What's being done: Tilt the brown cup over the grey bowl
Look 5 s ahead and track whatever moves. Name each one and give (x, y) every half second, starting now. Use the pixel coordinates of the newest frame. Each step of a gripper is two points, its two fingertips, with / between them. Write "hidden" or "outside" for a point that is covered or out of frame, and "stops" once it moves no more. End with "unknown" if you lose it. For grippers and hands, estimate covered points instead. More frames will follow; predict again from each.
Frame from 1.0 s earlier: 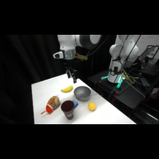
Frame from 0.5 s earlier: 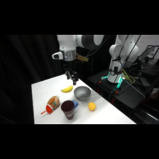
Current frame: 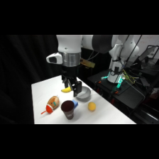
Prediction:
brown cup: (68, 110) (68, 110) (68, 110) (69, 108) (71, 101) (72, 94) (74, 87) (78, 82) (82, 79) (85, 76) (81, 75)
grey bowl: (82, 93) (82, 93) (82, 93) (82, 93) (83, 92) (84, 91) stops
blue sponge: (74, 104) (74, 104) (74, 104) hidden hidden hidden (74, 99) stops
gripper: (67, 87)/(75, 95) (72, 100)/(83, 110) (73, 107)/(82, 117) (74, 111)/(79, 116) (75, 112)/(75, 112) (76, 101)/(76, 101) (76, 86)/(77, 86) (80, 80)/(81, 80) (86, 75)/(86, 74) (86, 71)/(86, 70) (82, 70)/(82, 69)

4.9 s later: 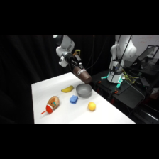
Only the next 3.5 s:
brown cup: (82, 75) (78, 76) (77, 85) (71, 92) (69, 96) (72, 98) (74, 101) (74, 102)
gripper: (83, 70)/(83, 69) (80, 71)/(80, 71) (81, 83)/(82, 83) (75, 95)/(76, 96) (72, 97)/(73, 98) (76, 102)/(76, 102) (77, 103)/(78, 104) (77, 104)/(78, 105)

